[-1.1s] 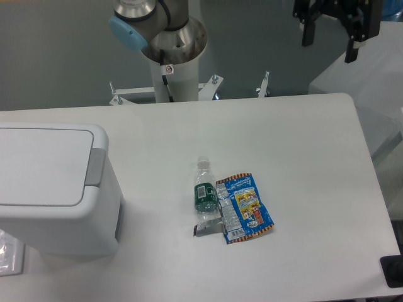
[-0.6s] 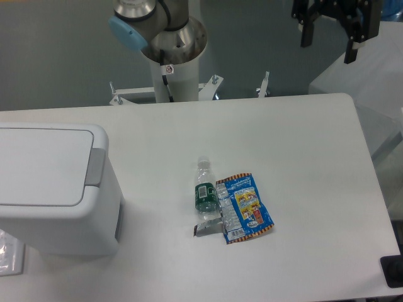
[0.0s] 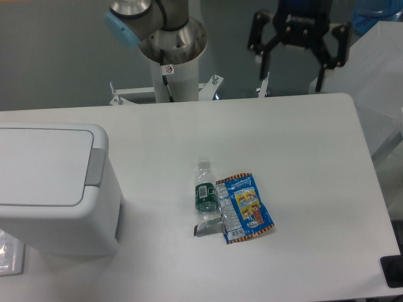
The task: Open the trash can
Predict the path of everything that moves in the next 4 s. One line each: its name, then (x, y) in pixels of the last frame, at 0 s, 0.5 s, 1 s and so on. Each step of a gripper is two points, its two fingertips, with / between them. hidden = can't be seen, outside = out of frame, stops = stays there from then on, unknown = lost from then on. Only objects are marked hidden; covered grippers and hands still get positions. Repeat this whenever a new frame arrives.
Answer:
gripper: (316, 88)/(264, 77) (289, 106)/(235, 99) (240, 121)/(188, 113) (201, 145)/(150, 139) (169, 165)/(121, 157) (158, 172)/(108, 168) (153, 174)/(103, 171) stops

